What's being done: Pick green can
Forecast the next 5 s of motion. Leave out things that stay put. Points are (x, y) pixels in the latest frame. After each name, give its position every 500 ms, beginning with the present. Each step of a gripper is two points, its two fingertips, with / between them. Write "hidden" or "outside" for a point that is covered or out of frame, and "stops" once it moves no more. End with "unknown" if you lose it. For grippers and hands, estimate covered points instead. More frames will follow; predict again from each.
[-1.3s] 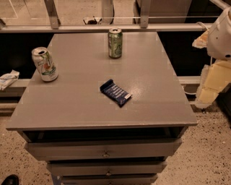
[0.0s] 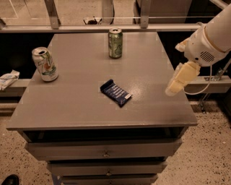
robot gripper with yellow fingers: (168, 93)/(176, 48) (147, 81)/(160, 43) (136, 75)/(151, 38) (128, 70)/(145, 34) (119, 65)/(138, 30) (110, 60)/(130, 27) (108, 55)/(131, 22) (105, 53)/(129, 23) (103, 52)/(126, 26) (103, 49)/(122, 29) (107, 44)/(116, 33)

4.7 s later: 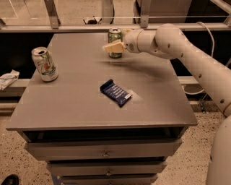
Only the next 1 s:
green soda can: (115, 43) (113, 40) (109, 33)
robot gripper with yellow fingers: (103, 48)/(121, 30) (105, 41)/(115, 30) (101, 33)/(112, 23)

